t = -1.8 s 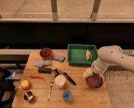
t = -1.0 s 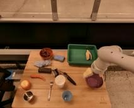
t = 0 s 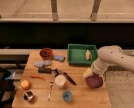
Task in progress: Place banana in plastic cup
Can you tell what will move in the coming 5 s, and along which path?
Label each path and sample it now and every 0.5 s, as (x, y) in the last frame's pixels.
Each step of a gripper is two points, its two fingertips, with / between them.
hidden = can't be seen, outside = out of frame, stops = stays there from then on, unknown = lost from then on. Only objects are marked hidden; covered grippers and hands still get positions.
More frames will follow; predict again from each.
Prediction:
robot's right gripper: (85, 76)/(100, 75) (85, 76)/(100, 75) (84, 68)/(98, 67) (79, 58)/(92, 55) (79, 57)/(92, 54) (80, 58)/(93, 54) (83, 56)/(94, 52) (85, 56)/(96, 54) (85, 56)/(96, 54) (84, 57)/(94, 55) (84, 56)/(94, 55)

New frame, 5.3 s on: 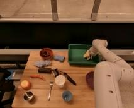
peeled banana: (89, 55) (89, 55) (89, 55) (89, 55) (91, 59) (90, 67) (90, 73) (91, 75) (90, 77) (87, 84) (84, 89)
robot's right gripper: (85, 56)/(95, 55) (88, 56)/(92, 55) (90, 55)/(90, 55) (90, 54)/(90, 54) (91, 58)/(92, 57) (92, 64)/(93, 63) (91, 74)/(92, 74) (91, 74)/(92, 74) (91, 75)/(92, 75) (88, 82)/(89, 82) (85, 87)/(85, 87)

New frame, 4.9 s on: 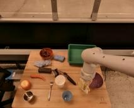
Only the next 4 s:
peeled banana: (84, 88) (81, 92) (79, 96) (75, 100) (73, 100) (71, 99) (71, 98) (70, 98) (70, 97)
robot's right gripper: (85, 86)/(86, 86) (83, 91)/(84, 90) (80, 94)/(80, 93) (77, 98)/(78, 97) (74, 99)/(75, 99) (72, 99)/(73, 98) (68, 100)/(76, 95) (67, 99)/(77, 93) (67, 99)/(77, 93)

